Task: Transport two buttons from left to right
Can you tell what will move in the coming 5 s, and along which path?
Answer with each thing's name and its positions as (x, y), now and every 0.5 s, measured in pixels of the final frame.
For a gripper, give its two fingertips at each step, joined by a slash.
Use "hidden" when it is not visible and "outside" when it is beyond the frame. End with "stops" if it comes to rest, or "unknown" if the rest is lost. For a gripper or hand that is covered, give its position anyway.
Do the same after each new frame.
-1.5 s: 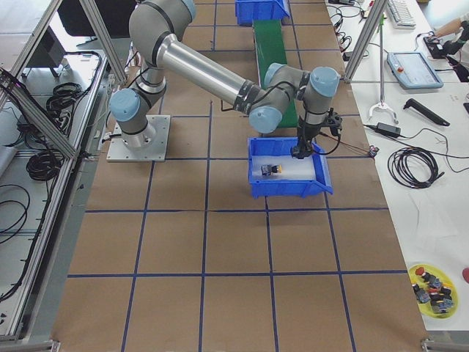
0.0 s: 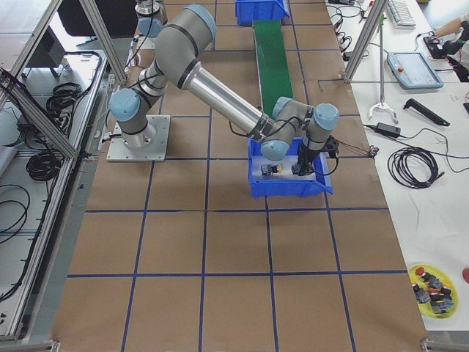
robot's right gripper: (299, 167)/(301, 175) (299, 166)/(301, 174) (300, 164)/(302, 174) (301, 159)/(305, 173) (302, 142)/(307, 160) (302, 100)/(306, 119) (284, 54)/(286, 71) (256, 43)/(256, 58) (250, 42)/(250, 57) stops

